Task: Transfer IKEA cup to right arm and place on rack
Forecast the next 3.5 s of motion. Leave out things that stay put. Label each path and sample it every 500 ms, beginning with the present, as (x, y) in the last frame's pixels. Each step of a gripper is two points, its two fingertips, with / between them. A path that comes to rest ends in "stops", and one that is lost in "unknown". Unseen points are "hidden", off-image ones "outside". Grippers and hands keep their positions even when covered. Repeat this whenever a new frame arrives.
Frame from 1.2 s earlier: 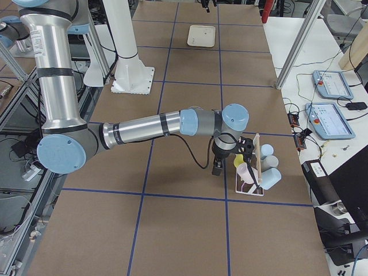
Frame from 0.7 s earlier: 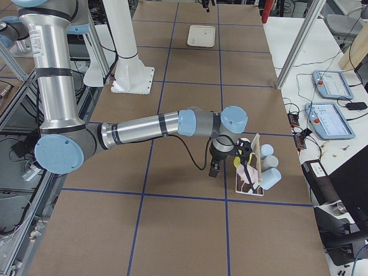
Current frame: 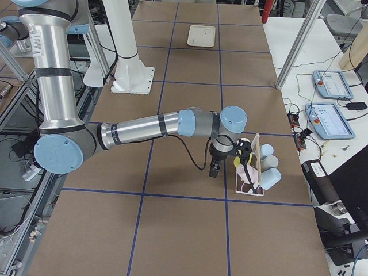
robot's right gripper: (215, 156)/(211, 174) (213, 158)/(209, 177) (211, 160)/(207, 178) stops

